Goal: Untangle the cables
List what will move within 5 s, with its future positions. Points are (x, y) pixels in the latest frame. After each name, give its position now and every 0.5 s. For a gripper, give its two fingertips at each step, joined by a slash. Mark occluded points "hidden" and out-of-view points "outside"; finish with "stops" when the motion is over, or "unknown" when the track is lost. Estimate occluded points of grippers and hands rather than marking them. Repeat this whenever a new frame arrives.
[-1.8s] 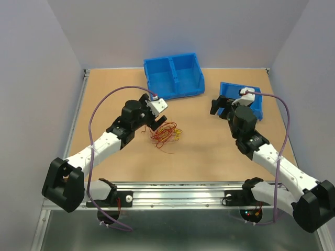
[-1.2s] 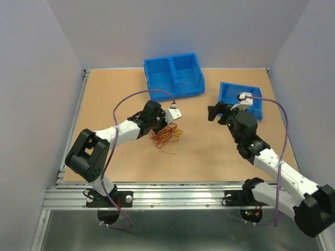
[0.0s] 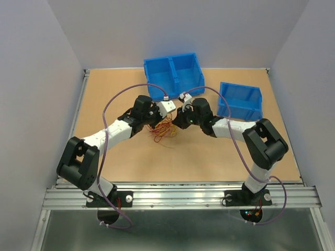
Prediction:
tangle of red and yellow cables: (163, 129) (173, 130) (179, 131) (178, 131) stops
thin pink cable: (163, 130) (176, 129) (184, 128) (182, 127) (182, 126) (183, 116) (183, 101) (174, 72) (170, 64) (172, 68) (174, 73)
thin pink cable: (162, 131) (176, 133) (184, 134) (183, 134) (183, 134) (183, 136) stops
robot's left gripper: (162, 118)/(162, 118) (145, 103)/(153, 112) (159, 110)/(166, 126) (172, 109)/(178, 123) (179, 107)/(183, 120) (182, 109)/(182, 109) (176, 36)/(176, 36) (153, 13)/(153, 13) (157, 76)/(157, 76) (161, 81)/(161, 81) (178, 95)/(180, 101)
robot's right gripper: (172, 123)/(172, 123) (185, 117)/(185, 117) (186, 116)/(186, 116) (180, 106)/(180, 106) (181, 104)/(181, 104) (183, 107)/(189, 101) (174, 112)/(186, 104) (176, 107)/(176, 107) (162, 55)/(162, 55) (160, 22)/(160, 22) (157, 25)/(157, 25)

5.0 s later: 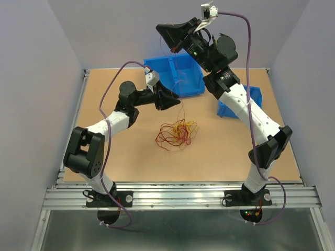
thin pink cable: (174, 73) (173, 75) (180, 93) (173, 76) (151, 35) (144, 30) (150, 41) (158, 49) (160, 69) (161, 78) (160, 81)
robot's left gripper: (179, 95)/(180, 101) (183, 97)/(185, 106) (185, 100)/(185, 100) (171, 69)/(171, 69) (158, 2)/(158, 2) (143, 6)/(143, 6) (151, 34)/(151, 34) (158, 34)/(158, 34) (164, 55)/(164, 55) (158, 73)/(158, 73) (159, 77)/(163, 78)
robot's right gripper: (157, 25)/(157, 25) (154, 28)/(154, 28) (158, 47)/(163, 45) (178, 98)/(191, 95) (168, 111)/(176, 106) (171, 105)/(182, 100) (189, 100)/(199, 99) (192, 100)/(203, 100) (194, 99)/(205, 100) (195, 100)/(206, 100) (194, 102)/(204, 102)

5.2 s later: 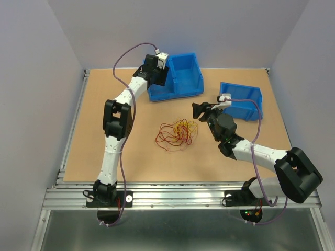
robot's left gripper: (156, 79)/(164, 82) (150, 75)/(163, 80) (157, 69)/(163, 71) (155, 83)/(162, 82) (162, 95)/(168, 87) (165, 85)/(171, 84) (158, 82)/(170, 92) (159, 92)/(169, 104) (159, 90)/(169, 103) (169, 101)/(174, 118) (177, 111)/(178, 129)
robot's right gripper: (193, 102)/(204, 102) (193, 102)/(204, 102) (192, 104)/(202, 104) (192, 105)/(202, 104) (192, 105)/(202, 104) (191, 105)/(201, 104) (181, 115)/(192, 112) (179, 129)/(185, 125) (182, 131)/(182, 131) (184, 125)/(184, 125) (183, 122)/(183, 122)

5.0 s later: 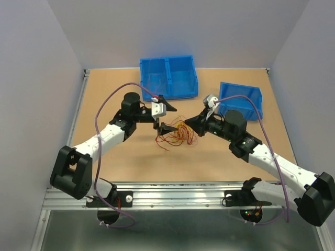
thin pink cable: (187, 134) (188, 139) (189, 139) (188, 131) (184, 111) (176, 74) (175, 63) (169, 59) (158, 58) (150, 57) (148, 56)
robot's left gripper: (177, 111)/(178, 129) (186, 122)/(186, 140) (190, 134)/(190, 143) (191, 130)/(191, 130) (185, 92)/(185, 92) (158, 23)/(158, 23) (158, 14)/(158, 14) (149, 15)/(149, 15) (137, 15)/(137, 15) (135, 14)/(135, 14) (130, 0)/(130, 0)
robot's right gripper: (183, 122)/(183, 122) (184, 121)/(184, 121) (189, 119)/(189, 119) (195, 113)/(195, 113) (189, 117)/(194, 115) (172, 121)/(183, 114) (172, 118)/(182, 111) (176, 114)/(187, 107) stops

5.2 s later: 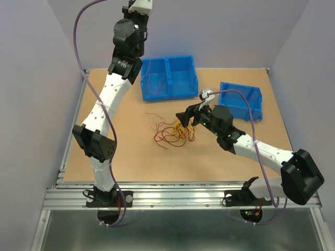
thin pink cable: (148, 55) (130, 44) (114, 51) (135, 54) (155, 56) (156, 67) (130, 48) (149, 47) (168, 46) (153, 75) (155, 80)
robot's left gripper: (134, 2)/(134, 2) outside outside outside (147, 18)/(147, 18) (148, 31)/(148, 31) outside outside (151, 5)/(151, 5) (141, 49)/(141, 49) (152, 60)/(152, 60)
robot's right gripper: (176, 113)/(188, 106) (176, 113)/(188, 106) (176, 113)/(188, 106) (176, 113)/(188, 106) (178, 113)/(190, 106) (182, 112)/(195, 106) (181, 114)/(194, 108) (180, 117)/(192, 112) (181, 116)/(194, 111) stops

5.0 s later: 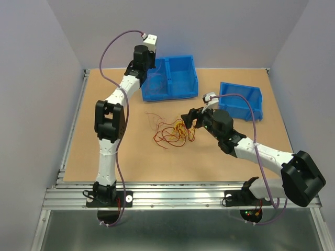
tangle of red and yellow cables: (175, 133) (175, 133) (175, 133) (175, 133) (175, 133) (175, 133) (175, 133) (175, 133) (171, 130) (164, 124) (164, 126)
robot's left gripper: (152, 58)/(152, 58) (149, 77)/(157, 79) (140, 71)/(156, 75) (157, 104)/(168, 114) (159, 113)/(167, 120) (157, 111)/(165, 117) (162, 112)/(168, 118) (162, 118)/(168, 124) (162, 117)/(162, 117) (154, 100)/(156, 101) (151, 99)/(157, 104)
robot's right gripper: (182, 114)/(194, 109) (182, 115)/(194, 110) (177, 120)/(188, 115) (175, 125)/(184, 121) (176, 124)/(183, 121) (175, 124)/(177, 123) (179, 123)/(179, 123) (179, 123)/(179, 123) (179, 122)/(179, 122) (178, 122)/(178, 122) (177, 124)/(178, 123)

